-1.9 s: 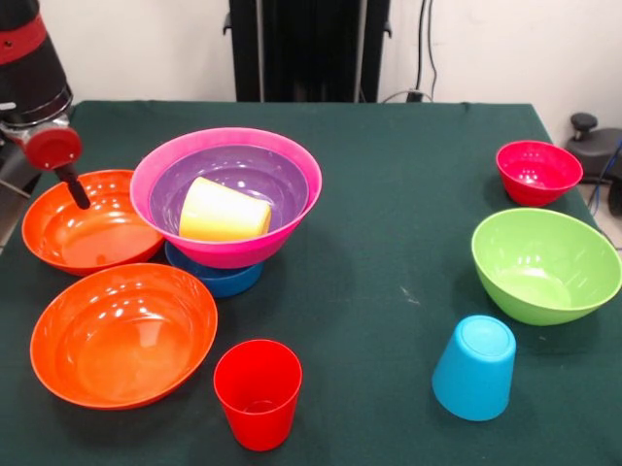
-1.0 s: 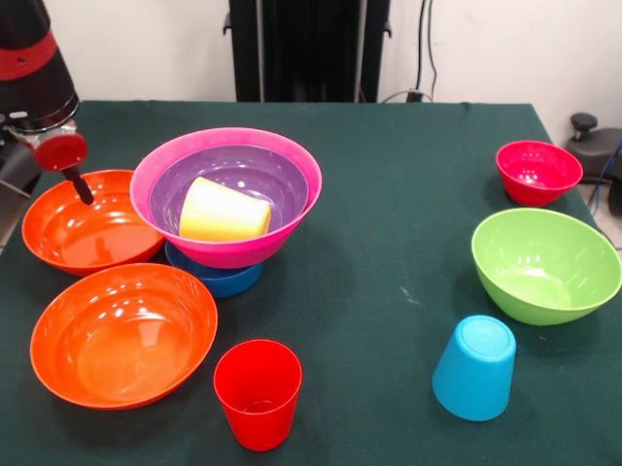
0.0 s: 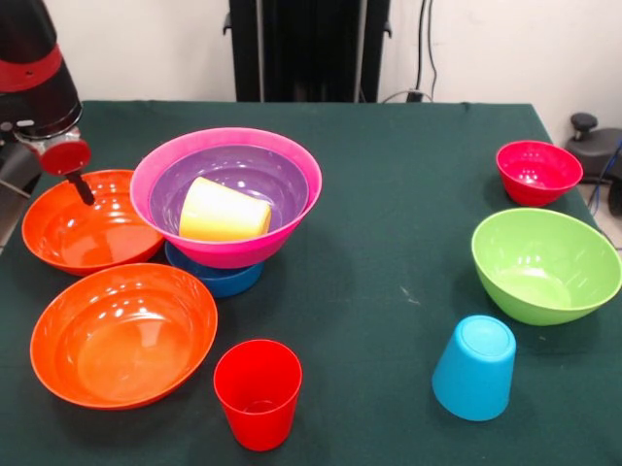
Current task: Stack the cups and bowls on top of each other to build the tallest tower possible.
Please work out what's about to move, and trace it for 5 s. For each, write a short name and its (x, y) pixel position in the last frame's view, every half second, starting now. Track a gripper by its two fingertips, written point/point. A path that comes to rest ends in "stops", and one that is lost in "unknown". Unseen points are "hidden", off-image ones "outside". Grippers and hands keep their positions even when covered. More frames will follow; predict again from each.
orange shallow bowl: (94, 222) (92, 221) (87, 215) (87, 212) (86, 205) (84, 213) stops
gripper: (82, 176)/(91, 197) (91, 180)/(100, 199) (92, 180)/(100, 200) (91, 180)/(100, 200) (99, 184)/(106, 200) (89, 180)/(93, 189) (71, 174)/(72, 176) (75, 173)/(76, 174) (83, 169)/(83, 170) (74, 160)/(84, 180) (71, 160)/(82, 180)

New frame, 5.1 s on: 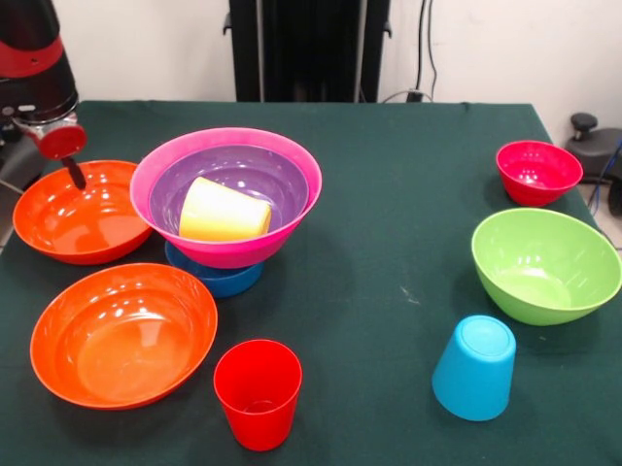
orange shallow bowl: (85, 212) (85, 212) (84, 210) (82, 211) (78, 207) (69, 194) (61, 178) (55, 152) (47, 126) (44, 91) (50, 66)
gripper: (73, 162)/(83, 181) (78, 174)/(89, 192) (92, 181)/(101, 196) (83, 184)/(88, 192) (71, 180)/(74, 186) (51, 159)/(52, 160) (44, 134)/(44, 134) (41, 108)/(41, 108) (33, 83)/(33, 83) (29, 53)/(29, 53) (35, 26)/(35, 26)

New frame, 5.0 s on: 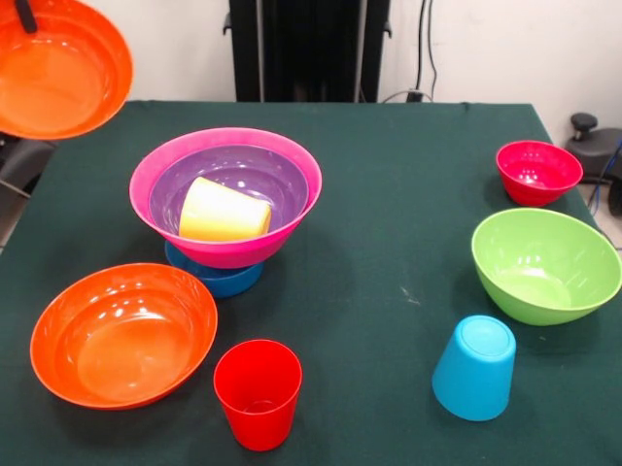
orange shallow bowl: (48, 66) (75, 63) (120, 64) (184, 67) (236, 76) (277, 83) (288, 90) (287, 98) (274, 105) (242, 113) (233, 124)
gripper: (33, 28)/(33, 28) (52, 26)/(52, 26) (103, 35)/(103, 35) (157, 42)/(157, 42) (198, 52)/(198, 52) (235, 60)/(235, 60) (253, 68)/(253, 68) (249, 78)/(249, 78) (245, 84)/(245, 84) (216, 93)/(216, 93) (205, 103)/(205, 103)

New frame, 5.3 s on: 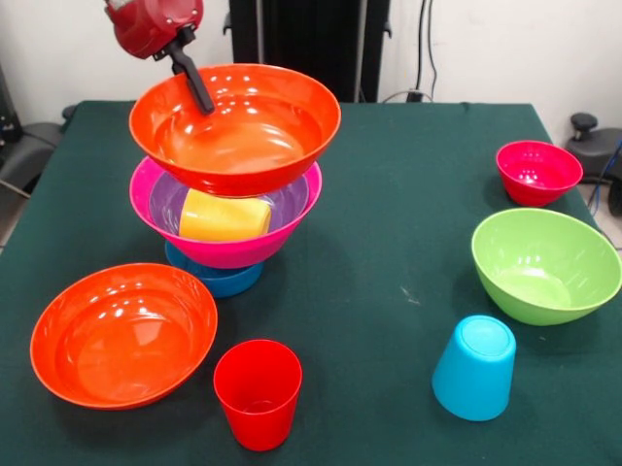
orange shallow bowl: (235, 130) (240, 131) (234, 135) (240, 144) (237, 149) (234, 157) (238, 175) (243, 170) (246, 163) (255, 152) (263, 142)
gripper: (207, 110)/(207, 110) (209, 113)/(209, 113) (206, 115)/(206, 115) (209, 125)/(209, 125) (206, 131)/(206, 131) (203, 134)/(203, 134) (201, 134)/(212, 130) (194, 129)/(210, 125) (198, 119)/(214, 113) (219, 76)/(241, 72) (264, 40)/(292, 36)

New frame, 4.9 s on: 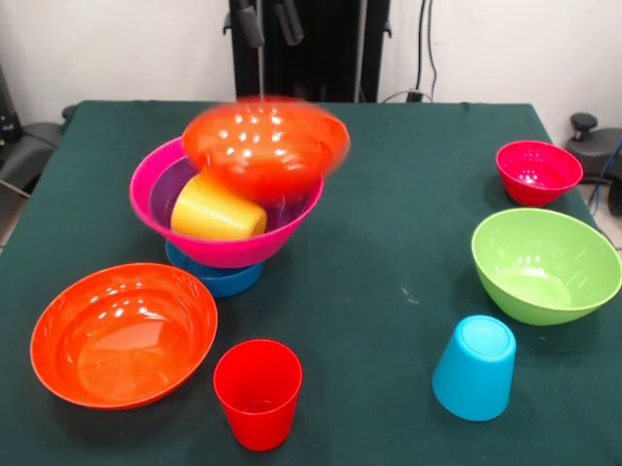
orange shallow bowl: (265, 150) (311, 140) (394, 151) (396, 154) stops
large pink bowl: (225, 198) (262, 184) (311, 172) stops
gripper: (261, 42)/(288, 39) (255, 46)/(282, 44) (223, 61)/(246, 61) (225, 65)/(248, 68) (255, 58)/(266, 65) (214, 85)/(199, 90) (159, 69)/(129, 67) (188, 47)/(157, 39) (242, 54)/(211, 43) (263, 62)/(233, 49) (246, 56)/(215, 40)

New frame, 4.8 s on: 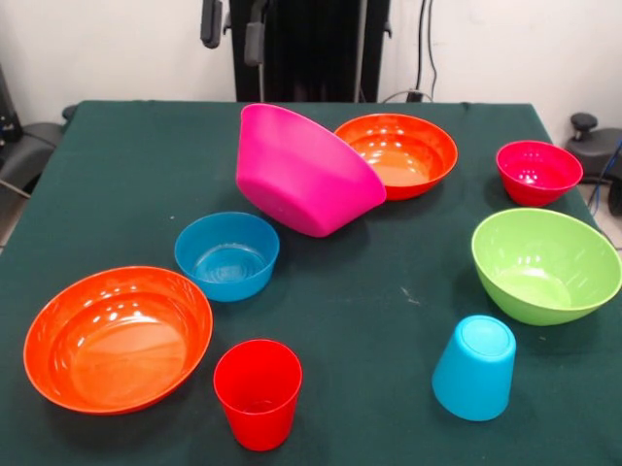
gripper: (258, 60)/(228, 47) (230, 52)/(198, 35) (219, 54)/(188, 37) (249, 71)/(223, 57) (286, 90)/(264, 79) (299, 106)/(278, 96) (291, 108)/(269, 100) (288, 107)/(265, 99) (287, 108)/(265, 99) (293, 122)/(272, 112) (290, 130)/(270, 121)

